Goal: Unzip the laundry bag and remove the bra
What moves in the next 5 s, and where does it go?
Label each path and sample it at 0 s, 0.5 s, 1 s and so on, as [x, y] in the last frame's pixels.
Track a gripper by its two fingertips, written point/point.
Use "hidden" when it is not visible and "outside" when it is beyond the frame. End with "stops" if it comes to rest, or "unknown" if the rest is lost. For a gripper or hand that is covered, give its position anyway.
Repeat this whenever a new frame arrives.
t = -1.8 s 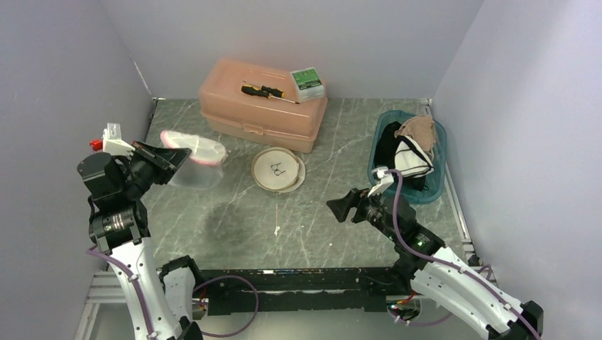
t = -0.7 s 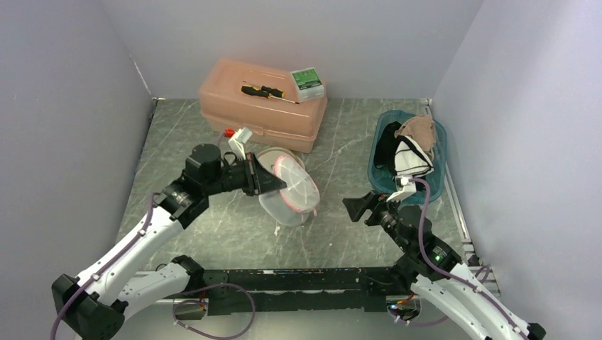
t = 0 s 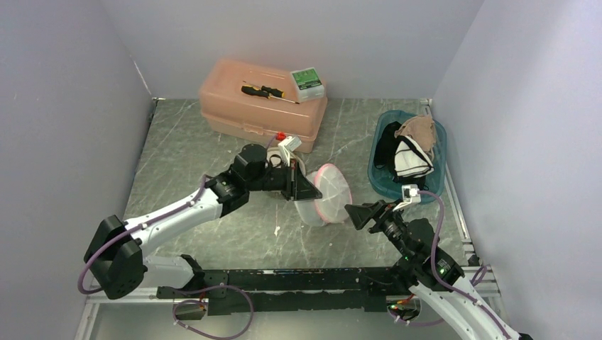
white mesh laundry bag with pink zipper: [324, 195] [311, 215] [309, 216] [309, 216] [306, 216] [304, 216] [304, 216] [310, 210] stops
robot's left gripper: [321, 195]/[321, 195] [296, 218]/[297, 218] [277, 218]/[291, 216] [286, 246]/[302, 244] [291, 237]/[306, 233] [290, 235]/[300, 233] [287, 233]/[300, 231] [289, 232]/[303, 228] [302, 226]/[312, 220] [305, 220]/[313, 214] [313, 219]/[313, 219]
robot's right gripper: [347, 205]/[363, 204] [343, 207]/[359, 206] [329, 222]/[344, 223] [327, 217]/[340, 222] [323, 214]/[330, 217] [320, 216]/[326, 219] [324, 217]/[324, 217] [331, 204]/[331, 204] [333, 201]/[333, 202] [332, 205]/[332, 205] [333, 206]/[334, 208]

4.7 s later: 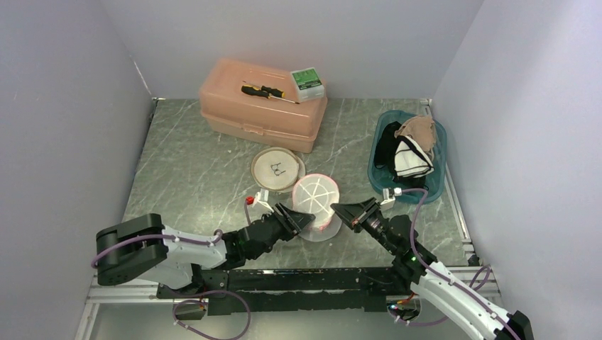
white mesh laundry bag with pink zipper: [316, 207] [311, 207] [305, 206] [290, 204] [286, 204] [282, 205] stops
robot's left gripper: [308, 219]/[314, 215] [312, 216]/[312, 216] [305, 208]/[305, 208] [288, 208]/[288, 208] [287, 207]/[287, 207] [282, 209]/[282, 209] [281, 206]/[281, 206] [277, 201]/[277, 201] [281, 202]/[281, 202] stops
robot's right gripper: [332, 205]/[332, 206] [338, 202]/[346, 205] [335, 214]/[347, 211] [309, 231]/[321, 222] [302, 211]/[315, 206] [302, 213]/[313, 207] [304, 211]/[308, 206] [299, 216]/[299, 211] [296, 214]/[296, 210] stops

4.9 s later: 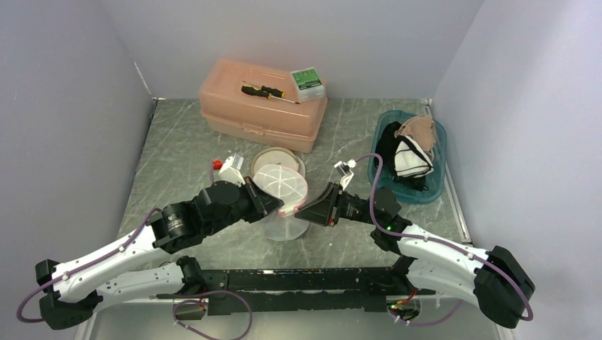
white mesh laundry bag with pink zipper: [281, 202] [281, 202] [281, 202] [292, 202] [301, 202] [304, 201] [306, 200] [306, 201] [305, 202] [304, 204] [300, 201]
robot's left gripper: [282, 202]/[282, 202] [282, 201]/[282, 201] [282, 201]/[282, 201] [287, 207]/[287, 207] [295, 204]/[295, 204] [285, 196]/[300, 194] [288, 230]/[306, 223] [298, 221]/[312, 213] [301, 211]/[307, 207] [304, 208]/[304, 208] [294, 206]/[294, 206]
robot's right gripper: [295, 214]/[295, 213] [295, 214]/[295, 214] [299, 216]/[300, 216] [314, 205]/[314, 205] [327, 218]/[328, 218] [323, 227]/[323, 227] [321, 224]/[321, 224] [319, 223]/[319, 223] [317, 226]/[317, 226] [323, 222]/[323, 221] [331, 211]/[331, 210]

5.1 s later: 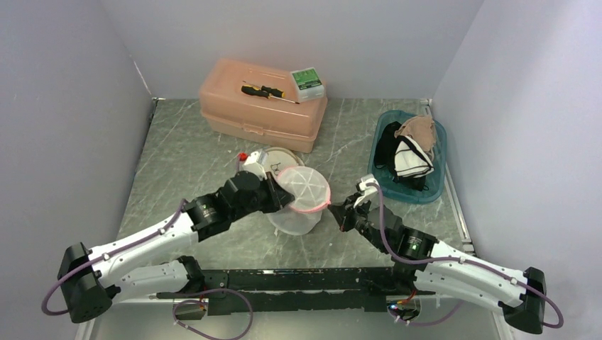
robot's left gripper: [292, 197]/[293, 197] [284, 195]/[292, 195] [270, 216]/[285, 206] [290, 224]/[305, 214] [294, 212]/[298, 209] [293, 205]/[293, 205] [290, 197]/[290, 197] [289, 204]/[291, 204] [280, 216]/[295, 210] [290, 230]/[305, 222] [294, 222]/[301, 218]
robot's right gripper: [330, 205]/[330, 205] [321, 224]/[321, 223] [317, 224]/[317, 224] [317, 224]/[317, 224] [316, 225]/[316, 225] [324, 218]/[324, 218] [327, 210]/[328, 210] [321, 222]/[322, 221] [318, 223]/[319, 223] stops

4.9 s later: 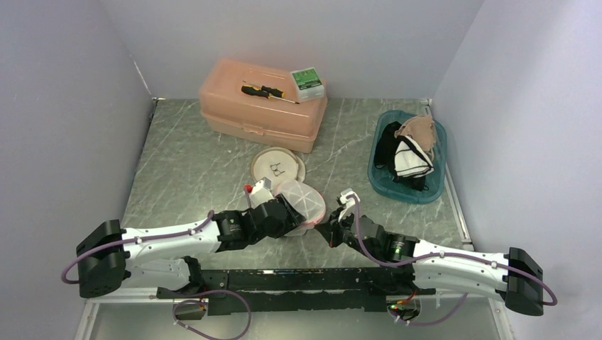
white mesh laundry bag with pink zipper: [298, 207] [295, 206] [298, 202] [309, 197] [309, 200] [308, 199] [308, 198] [308, 197] [307, 198] [307, 202] [307, 205]
robot's left gripper: [293, 224]/[304, 217] [298, 214]/[298, 214] [288, 207]/[288, 207] [288, 197]/[293, 196] [265, 209]/[277, 197] [290, 224]/[306, 212] [297, 214]/[302, 210] [295, 206]/[295, 206] [294, 189]/[294, 189] [280, 211]/[296, 204] [287, 224]/[305, 212]
robot's right gripper: [316, 225]/[316, 225] [319, 224]/[319, 224] [327, 210]/[327, 210] [326, 220]/[326, 220] [321, 224]/[321, 224] [320, 224]/[320, 224] [319, 225]/[320, 225] [329, 220]/[329, 220] [319, 210]/[319, 210] [315, 220]/[315, 220] [313, 221]/[313, 221]

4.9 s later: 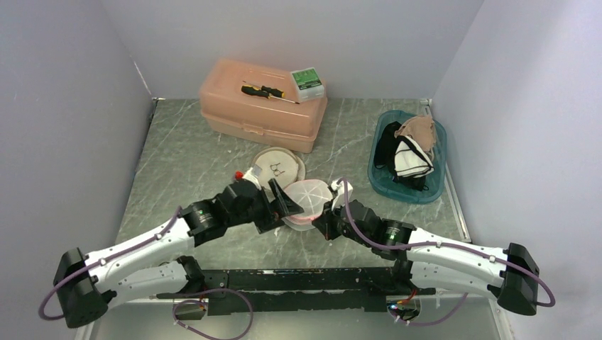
robot's left gripper: [284, 221]/[302, 209] [293, 223]/[310, 209] [297, 209]/[298, 208] [296, 202]/[296, 202] [294, 194]/[308, 186] [282, 202]/[297, 191] [297, 212]/[317, 201] [305, 206]/[314, 202] [308, 207]/[308, 207] [299, 206]/[299, 206] [296, 207]/[296, 207]
robot's right gripper: [313, 221]/[314, 221] [311, 221]/[311, 221] [312, 220]/[313, 220] [327, 211]/[327, 211] [320, 216]/[321, 216] [320, 219]/[320, 219] [319, 220]/[320, 220] [318, 221]/[318, 221] [320, 221]/[320, 221] [321, 223]/[322, 223] [323, 225]/[324, 225]

